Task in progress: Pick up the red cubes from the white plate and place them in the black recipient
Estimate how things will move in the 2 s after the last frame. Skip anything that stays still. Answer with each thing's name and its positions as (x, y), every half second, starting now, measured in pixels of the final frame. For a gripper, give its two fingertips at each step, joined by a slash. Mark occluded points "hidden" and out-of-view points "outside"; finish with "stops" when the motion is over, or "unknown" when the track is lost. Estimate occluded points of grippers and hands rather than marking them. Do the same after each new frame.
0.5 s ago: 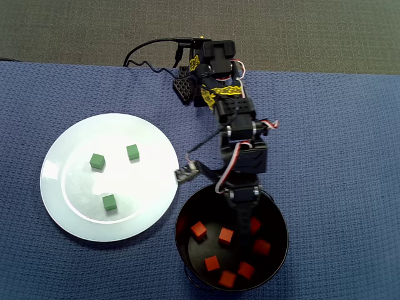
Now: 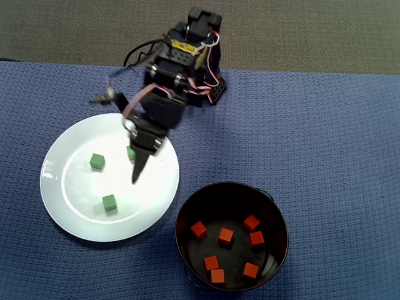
gripper: (139, 178)/(137, 180) (148, 153)/(148, 153) (192, 148)/(192, 148) (195, 145)/(195, 145) unknown

